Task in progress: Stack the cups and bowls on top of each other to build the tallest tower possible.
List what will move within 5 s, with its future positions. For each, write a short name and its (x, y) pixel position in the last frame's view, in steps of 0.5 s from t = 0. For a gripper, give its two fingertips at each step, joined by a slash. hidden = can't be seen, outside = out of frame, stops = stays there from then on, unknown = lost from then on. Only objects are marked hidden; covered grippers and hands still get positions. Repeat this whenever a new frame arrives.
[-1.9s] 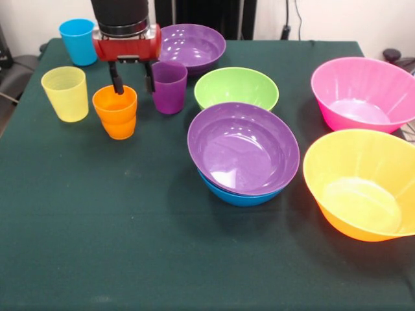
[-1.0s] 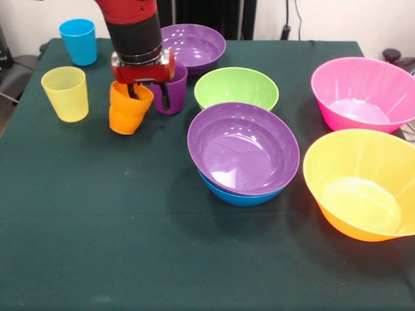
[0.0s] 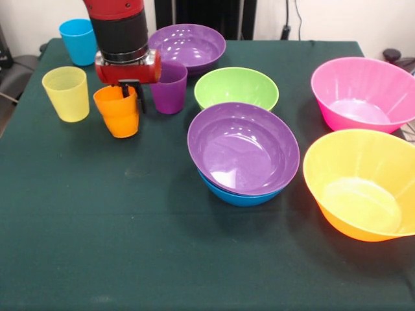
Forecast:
orange cup: (118, 111) (118, 112) (117, 111) (111, 101) (105, 82) (123, 70) (170, 68) (209, 65) (210, 67) (198, 75) (195, 78)
gripper: (139, 114)/(138, 114) (139, 114)/(139, 114) (139, 113)/(139, 113) (133, 101)/(133, 101) (125, 79)/(125, 79) (148, 70)/(148, 70) (202, 67)/(202, 67) (239, 65)/(239, 65) (233, 68)/(233, 68) (221, 81)/(221, 81) (215, 80)/(215, 80)

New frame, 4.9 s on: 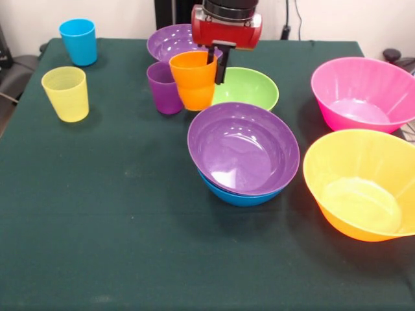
orange cup: (194, 80) (200, 69) (205, 50) (203, 50) (202, 65) (211, 81) (224, 90) (226, 98) (225, 101) (219, 106) (205, 116)
shallow purple bowl: (243, 149) (243, 149) (243, 149) (243, 149) (243, 149) (243, 149) (244, 150) (244, 150) (245, 150) (244, 149) (237, 143)
blue bowl: (243, 170) (243, 170) (243, 170) (243, 170) (243, 170) (243, 170) (243, 170) (244, 169) (244, 169) (243, 167) (237, 161)
gripper: (216, 83)/(216, 83) (221, 74)/(221, 74) (228, 57)/(228, 57) (225, 50)/(225, 50) (223, 67)/(223, 67) (232, 87)/(232, 87) (244, 98)/(244, 98) (247, 104)/(247, 104) (244, 109)/(244, 109) (240, 114)/(240, 114) (225, 124)/(225, 124)

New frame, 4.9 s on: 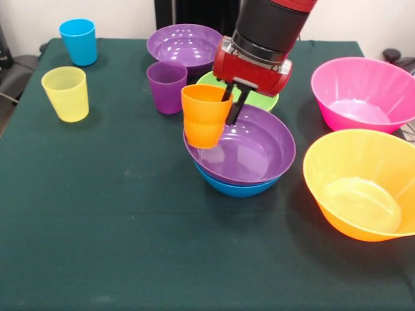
orange cup: (206, 115) (198, 119) (199, 121) (212, 119) (217, 117) (215, 116) (214, 115) (211, 115) (214, 118) (211, 127) (208, 132)
shallow purple bowl: (239, 144) (226, 141) (224, 141) (234, 145) (239, 147) (239, 147) (239, 147) (239, 147) (239, 147) (233, 143) (229, 141)
blue bowl: (239, 161) (231, 159) (230, 160) (235, 163) (237, 163) (237, 163) (237, 163) (237, 163) (237, 163) (234, 160) (232, 157)
gripper: (226, 123)/(226, 123) (215, 128)/(215, 128) (216, 130)/(216, 130) (233, 128)/(233, 128) (238, 126)/(238, 126) (234, 125)/(234, 125) (234, 125)/(234, 125) (231, 124)/(231, 124) (233, 126)/(233, 126) (232, 134)/(232, 134) (225, 142)/(225, 142)

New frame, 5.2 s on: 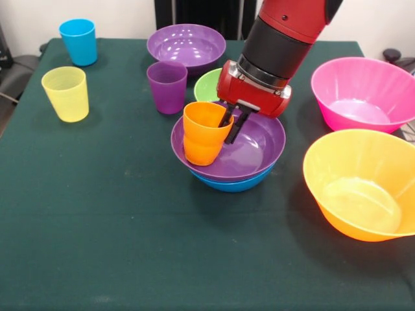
orange cup: (207, 133) (207, 133) (211, 131) (219, 128) (222, 124) (220, 124) (218, 126) (222, 133) stops
shallow purple bowl: (228, 141) (229, 141) (233, 142) (237, 144) stops
gripper: (225, 142)/(225, 142) (225, 142)/(225, 142) (229, 140)/(229, 140) (240, 137)/(240, 137) (240, 134)/(240, 134) (237, 135)/(237, 135) (235, 135)/(234, 134) (246, 140)/(223, 130) (246, 140)/(223, 130) (244, 139)/(220, 129) (244, 104)/(217, 91)

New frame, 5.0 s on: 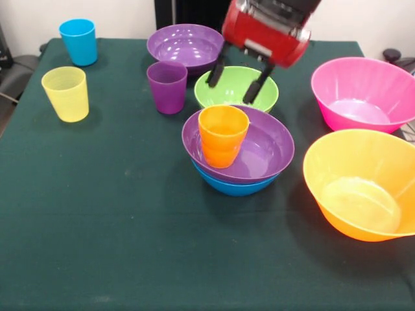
gripper: (244, 104)/(217, 91) (255, 80)/(226, 67) (260, 79)/(230, 67) (216, 75)/(188, 64) (195, 71)/(168, 61) (200, 72)/(172, 64) (185, 83)/(157, 75) (196, 110)/(168, 103) (204, 114)/(175, 107) (206, 117)/(177, 110) (213, 119)/(183, 112)

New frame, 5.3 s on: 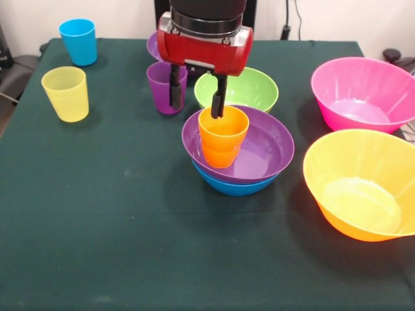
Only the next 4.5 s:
gripper: (213, 116)/(183, 109) (224, 112)/(193, 105) (223, 112)/(192, 105) (217, 113)/(186, 106) (206, 85)/(175, 79) (174, 59)/(146, 53) (177, 68)/(150, 63) (169, 76)/(140, 74) (152, 87)/(121, 85) (156, 101)/(124, 101)

